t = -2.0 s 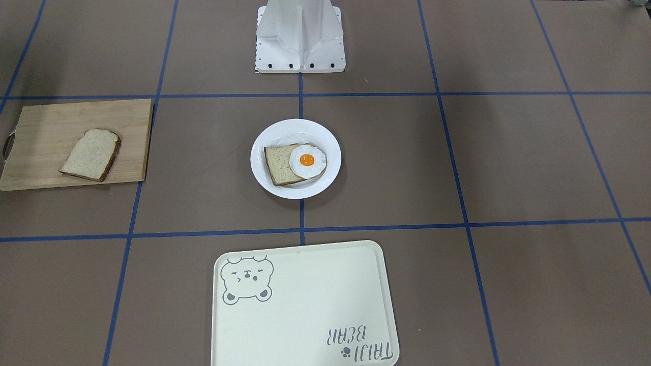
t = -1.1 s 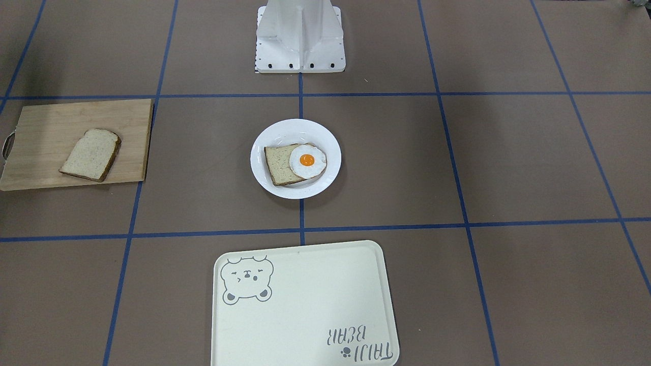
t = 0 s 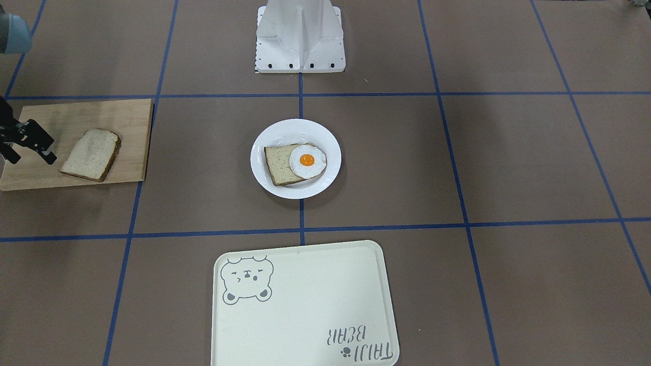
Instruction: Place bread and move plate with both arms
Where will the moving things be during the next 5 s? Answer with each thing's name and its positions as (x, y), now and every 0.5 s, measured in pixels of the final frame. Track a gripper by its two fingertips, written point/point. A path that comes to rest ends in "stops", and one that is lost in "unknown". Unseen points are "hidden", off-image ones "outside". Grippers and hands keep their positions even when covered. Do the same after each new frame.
plain bread slice: (91, 155) (91, 155) (91, 154) (91, 154) (92, 153) (94, 152) (95, 150) (96, 149) (143, 161) (194, 175) (233, 176)
robot's right gripper: (50, 161)/(17, 161) (79, 172)/(56, 170) (78, 169)/(57, 168) (79, 169)/(64, 168) (78, 168)/(72, 168) (78, 164)/(76, 164) (71, 159)/(71, 159) (69, 157)/(69, 157) (84, 163)/(84, 163) (147, 180)/(147, 180) (215, 163)/(215, 163)

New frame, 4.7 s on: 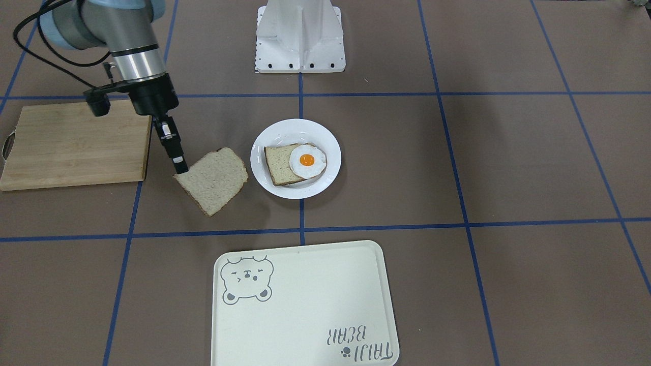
plain bread slice: (213, 180) (244, 174) (276, 167) (292, 163) stops
robot's left gripper: outside outside outside outside outside outside outside (583, 152)/(549, 131) (467, 144)/(441, 126) (383, 140)/(360, 127) (355, 155)/(336, 147)
robot's right gripper: (178, 174)/(178, 174) (233, 157)/(233, 157) (267, 152)/(267, 151) (271, 146)/(271, 145) (268, 143)/(261, 137) (241, 152)/(211, 137) (116, 180)/(67, 171) outside outside outside outside

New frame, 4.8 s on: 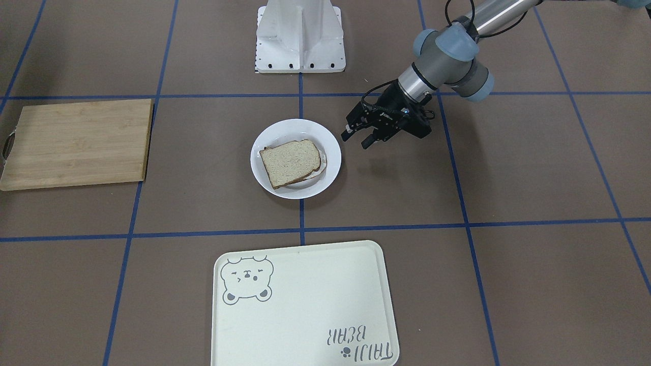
plain bread slice: (291, 163) (291, 163) (291, 163) (290, 163) (287, 164) (283, 165) (276, 164) (268, 163) (289, 255) (297, 290) (299, 305)
round white plate: (296, 159) (296, 159) (296, 159) (295, 159) (292, 160) (289, 160) (282, 159) (275, 157) (293, 245) (299, 279) (301, 294)
egg-topped bread slice: (291, 165) (291, 165) (291, 165) (290, 165) (288, 166) (285, 167) (277, 165) (270, 164) (290, 253) (296, 287) (298, 302)
fried egg: (307, 161) (307, 161) (307, 161) (306, 161) (304, 163) (301, 163) (295, 161) (288, 159) (307, 241) (313, 273) (314, 287)
robot's left gripper: (361, 150)/(340, 140) (347, 157)/(329, 150) (335, 152)/(321, 146) (327, 149)/(318, 145) (320, 153)/(312, 149) (318, 153)/(311, 150) (310, 143)/(308, 143) (303, 149)/(303, 148) (316, 210)/(315, 210) (314, 268)/(314, 269) (314, 276)/(309, 279)

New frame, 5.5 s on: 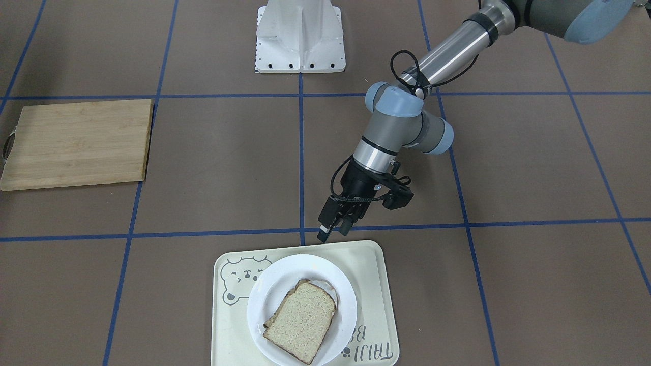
robot's left gripper: (344, 236)/(323, 241) (420, 193)/(387, 191) (564, 187)/(519, 178) outside/(650, 158) outside outside outside stops

